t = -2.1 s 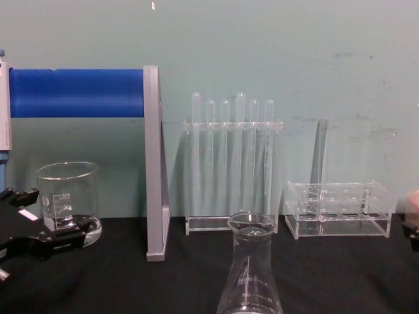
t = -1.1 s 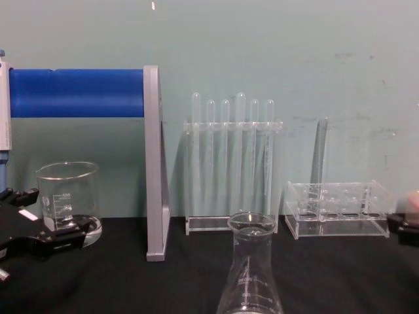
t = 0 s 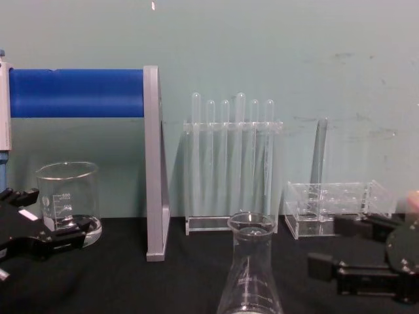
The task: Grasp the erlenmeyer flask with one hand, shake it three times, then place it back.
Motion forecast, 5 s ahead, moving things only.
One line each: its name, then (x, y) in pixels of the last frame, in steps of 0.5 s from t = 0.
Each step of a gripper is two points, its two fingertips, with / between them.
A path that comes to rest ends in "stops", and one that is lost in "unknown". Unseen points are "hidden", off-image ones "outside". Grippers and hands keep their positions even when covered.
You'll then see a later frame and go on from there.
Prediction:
glass erlenmeyer flask: (250, 294) (250, 294) (250, 294) (250, 294) (250, 294) (250, 294) (250, 294) (251, 294) (257, 284) (289, 233) (320, 183)
robot's right gripper: (310, 260)/(336, 221) (270, 271)/(294, 234) (241, 257)/(266, 223) (228, 254)/(255, 221) (228, 257)/(255, 223) (228, 257)/(255, 223) (228, 255)/(254, 223) (234, 246)/(247, 230) (235, 246)/(247, 230) (244, 181)/(261, 171) (311, 117)/(333, 113)

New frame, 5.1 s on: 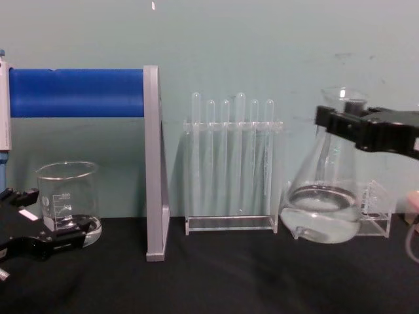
glass erlenmeyer flask: (327, 173) (291, 177) (255, 180) (294, 180) (352, 178) (354, 178) (270, 181) (292, 178) (367, 177) (381, 178) (363, 178)
robot's right gripper: (322, 113)/(345, 110) (344, 116)/(369, 112) (253, 119)/(277, 114) (256, 119)/(282, 114) (362, 116)/(391, 113) (352, 117)/(382, 113) (232, 124)/(258, 118) (274, 118)/(300, 113) (377, 120)/(406, 116) (341, 121)/(368, 117) (235, 128)/(261, 122)

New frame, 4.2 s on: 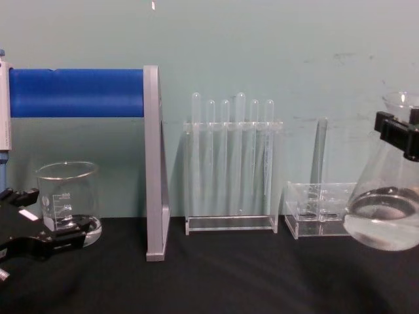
glass erlenmeyer flask: (392, 178) (374, 178) (356, 177) (336, 178) (310, 180) (284, 183) (262, 187) (255, 200) (249, 231) (246, 258) (246, 273)
robot's right gripper: (385, 119)/(414, 115) (286, 125)/(312, 120) (240, 125)/(265, 119) (367, 118)/(395, 114) outside (313, 122)/(339, 117) (250, 126)/(274, 120) (246, 136)/(270, 129) (238, 171)/(258, 161) (236, 205)/(253, 193) (235, 226)/(251, 213)

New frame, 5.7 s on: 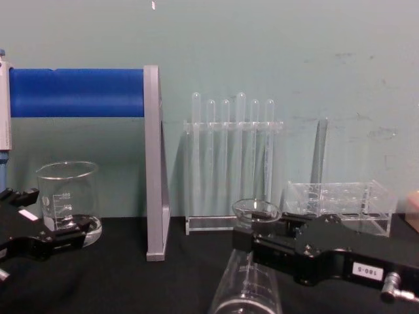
robot's right gripper: (236, 231)/(252, 218) (235, 237)/(251, 223) (237, 240)/(253, 227) (237, 240)/(253, 227) (237, 240)/(253, 227) (229, 247)/(259, 222) (227, 250)/(263, 221) (230, 249)/(265, 220) (262, 260)/(294, 228) (324, 229)/(365, 209) (336, 209)/(386, 195)

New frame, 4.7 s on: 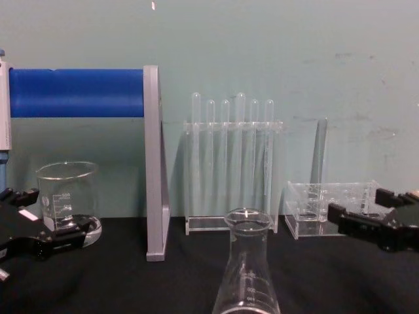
robot's right gripper: (332, 210)/(378, 194) (337, 218)/(388, 205) (342, 250)/(393, 237) stops

